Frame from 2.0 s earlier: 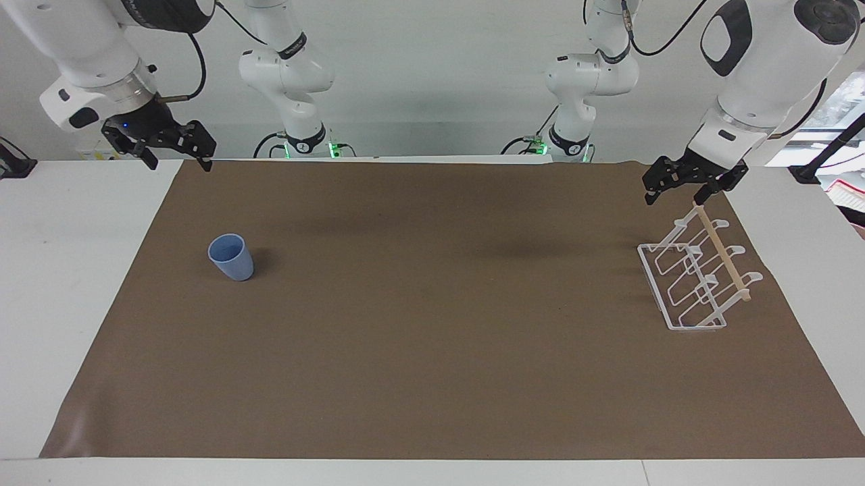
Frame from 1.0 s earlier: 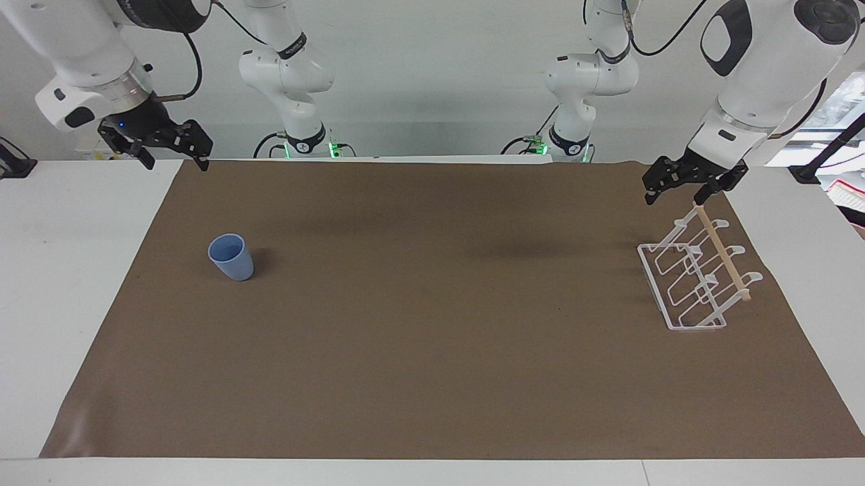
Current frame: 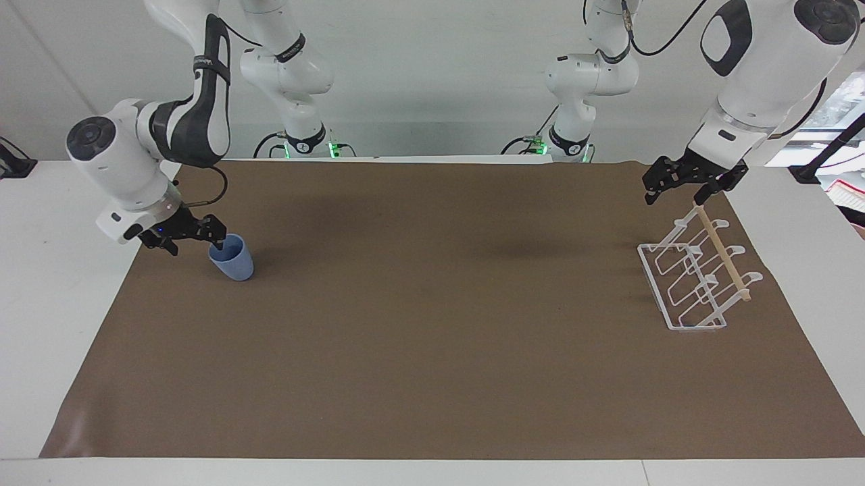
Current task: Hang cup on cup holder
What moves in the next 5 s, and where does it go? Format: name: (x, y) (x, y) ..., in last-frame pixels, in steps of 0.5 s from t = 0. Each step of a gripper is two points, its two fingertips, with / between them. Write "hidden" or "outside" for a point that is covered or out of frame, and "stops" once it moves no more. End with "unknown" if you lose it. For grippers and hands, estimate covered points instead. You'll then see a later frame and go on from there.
blue cup: (231, 257) (231, 257) (233, 254) (279, 240) (379, 222) (459, 211) (497, 205) stops
robot's left gripper: (652, 200)/(697, 200) (652, 200)/(697, 200) (652, 200)/(697, 200) (650, 199)/(695, 198) (654, 190)/(695, 185) (610, 202)/(632, 180) (561, 210)/(561, 178) (523, 221)/(524, 188) (503, 234)/(505, 202) (496, 232)/(498, 207) (492, 231)/(495, 206)
robot's right gripper: (181, 255)/(222, 250) (199, 260)/(229, 255) (215, 259)/(217, 258) (247, 244)/(249, 244) (363, 225)/(365, 225) (464, 210)/(466, 210) (480, 206)/(481, 206) (483, 205)/(484, 205) (482, 206)/(483, 206) (480, 208)/(481, 208) (473, 206)/(490, 205)

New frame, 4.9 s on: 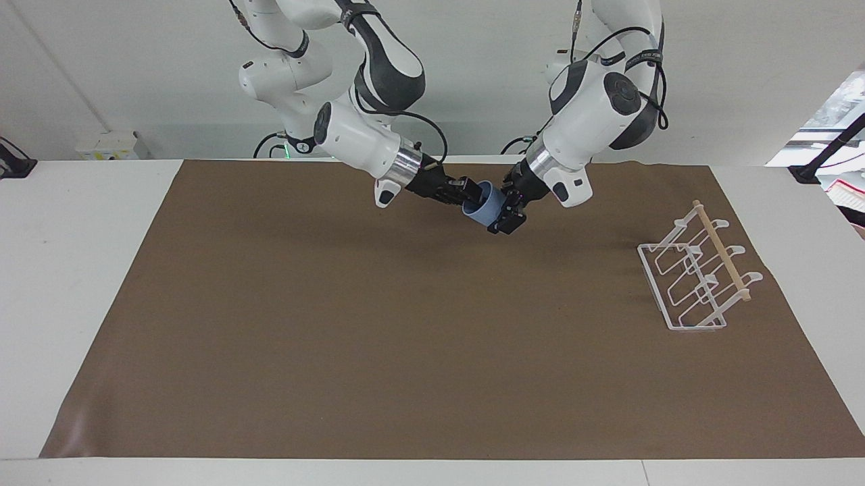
blue cup: (491, 205) (520, 221) (589, 240) (661, 244) (722, 251) (738, 262) (736, 262) (728, 266) (711, 277) (701, 285) (696, 293)
robot's left gripper: (493, 231)/(495, 206) (517, 244)/(520, 219) (590, 263)/(592, 238) (670, 267)/(677, 237) (733, 274)/(732, 240) (748, 282)/(744, 247) (748, 278)/(742, 244) (740, 283)/(733, 250) (720, 296)/(713, 264) (727, 304)/(716, 264) (731, 288)/(718, 246)
robot's right gripper: (475, 207)/(488, 206) (430, 225)/(455, 222) (296, 231)/(333, 232) (176, 178)/(226, 186) (165, 167)/(214, 172) stops

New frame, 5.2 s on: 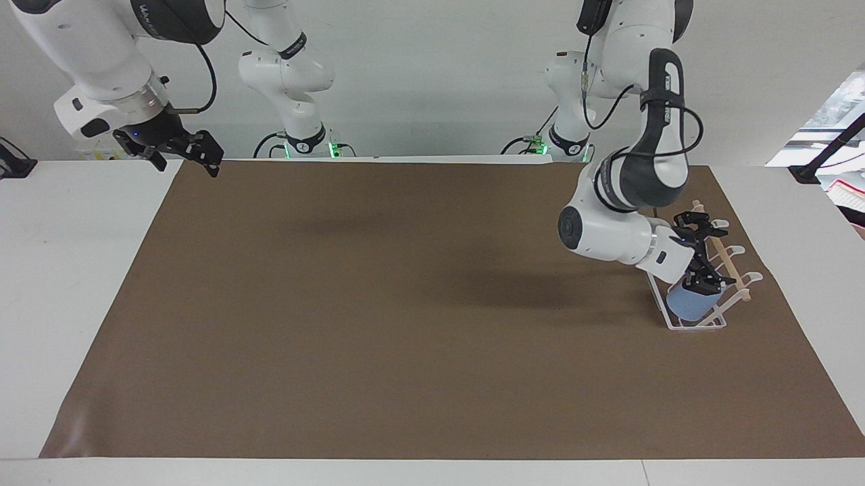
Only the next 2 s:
robot's left gripper: (732, 279)/(724, 236) (728, 249)/(744, 206) (664, 238)/(697, 211) (678, 196)/(721, 191) (672, 196)/(717, 194)

